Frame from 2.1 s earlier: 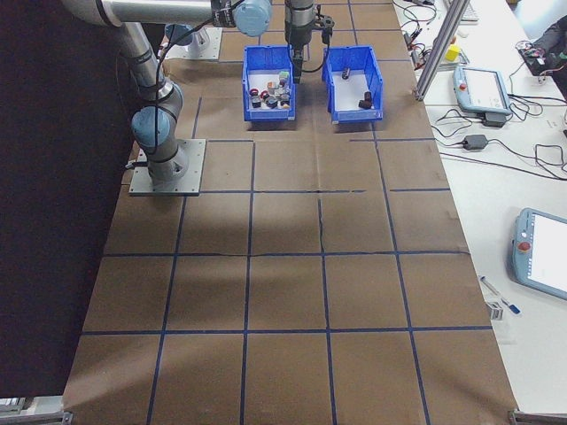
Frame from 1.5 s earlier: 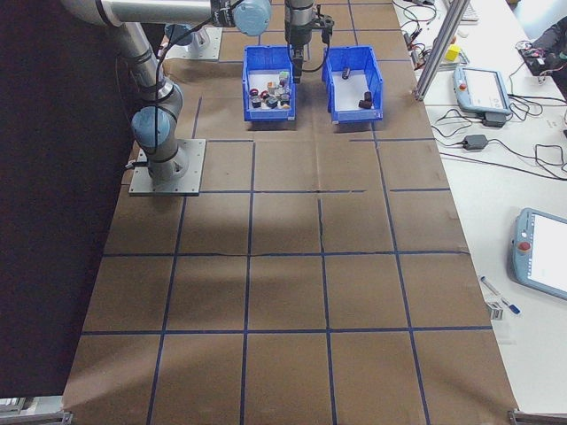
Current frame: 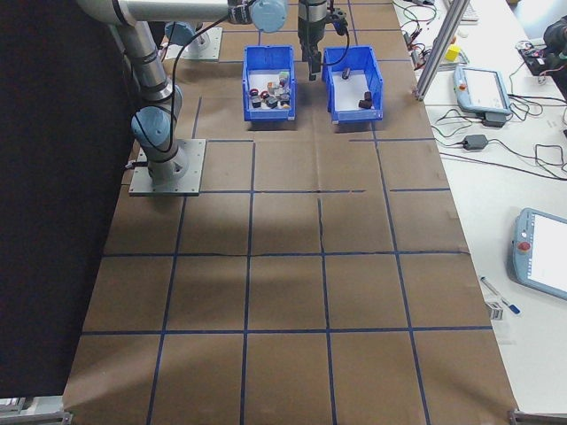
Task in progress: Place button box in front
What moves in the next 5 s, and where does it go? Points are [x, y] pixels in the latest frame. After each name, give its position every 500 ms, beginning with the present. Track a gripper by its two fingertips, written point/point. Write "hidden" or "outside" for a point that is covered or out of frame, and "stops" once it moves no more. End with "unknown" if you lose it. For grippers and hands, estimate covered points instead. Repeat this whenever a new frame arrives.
blue bin with buttons: [268, 83] [268, 83] [268, 83] [268, 83] [268, 83] [268, 83] [268, 83] [272, 80] [276, 77] [295, 72] [318, 67]
blue bin with black parts: [353, 84] [353, 84] [353, 84] [353, 84] [353, 84] [353, 84] [353, 84] [357, 80] [362, 75] [360, 93] [356, 116]
right gripper: [313, 81]/[311, 71] [331, 79]/[315, 69] [345, 72]/[320, 64] [353, 57]/[325, 54] [348, 57]/[323, 56] [344, 66]/[321, 66] [341, 76]/[320, 76] [341, 69]/[327, 69] [341, 62]/[334, 62] [337, 77]/[332, 77] [332, 99]/[326, 99]
left gripper: outside outside outside [237, 37]/[260, 37] [232, 52]/[255, 51] [234, 62]/[255, 61] [237, 71]/[256, 70] [242, 68]/[255, 68] [247, 65]/[254, 65] [266, 60]/[272, 60] [289, 55]/[295, 55]

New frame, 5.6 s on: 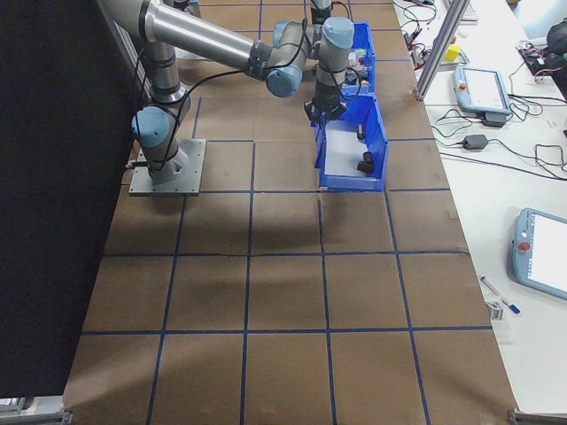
blue bin with buttons: [346, 60] [350, 72] [352, 79] stops
blue bin with black parts: [351, 143] [338, 148] [329, 152] [326, 152] [315, 151] [304, 149] [294, 143] [286, 123] [278, 104] [275, 98] [272, 93]
right gripper: [325, 125]/[320, 125] [312, 129]/[307, 129] [303, 132]/[298, 132] [300, 133]/[295, 133] [290, 131]/[285, 131] [280, 130]/[275, 130] [271, 124]/[265, 124] [262, 107]/[257, 107] [254, 90]/[249, 90] [253, 85]/[247, 85] [253, 80]/[246, 80]
left gripper: [317, 48]/[322, 48] [321, 60]/[327, 60] [324, 68]/[330, 68] [324, 67]/[330, 67] [316, 45]/[325, 49] [308, 23]/[321, 30] [302, 6]/[317, 16] outside outside outside outside

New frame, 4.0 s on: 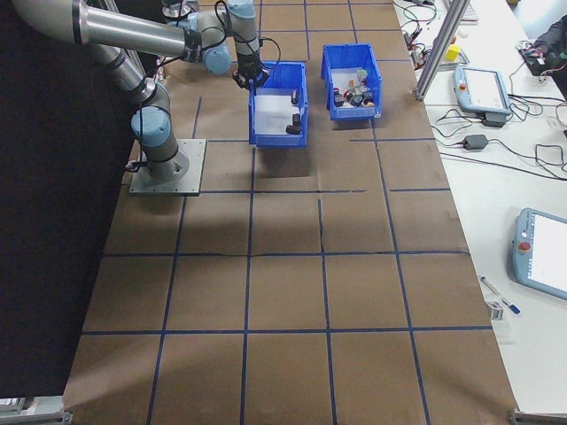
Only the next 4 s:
blue bin with black parts: [278, 104] [275, 98] [272, 93] stops
right gripper: [254, 90]/[249, 90] [253, 85]/[248, 85] [252, 80]/[246, 80] [259, 78]/[244, 78] [268, 75]/[245, 75] [287, 73]/[262, 70] [295, 76]/[277, 71] [301, 81]/[291, 73] [306, 86]/[305, 75]

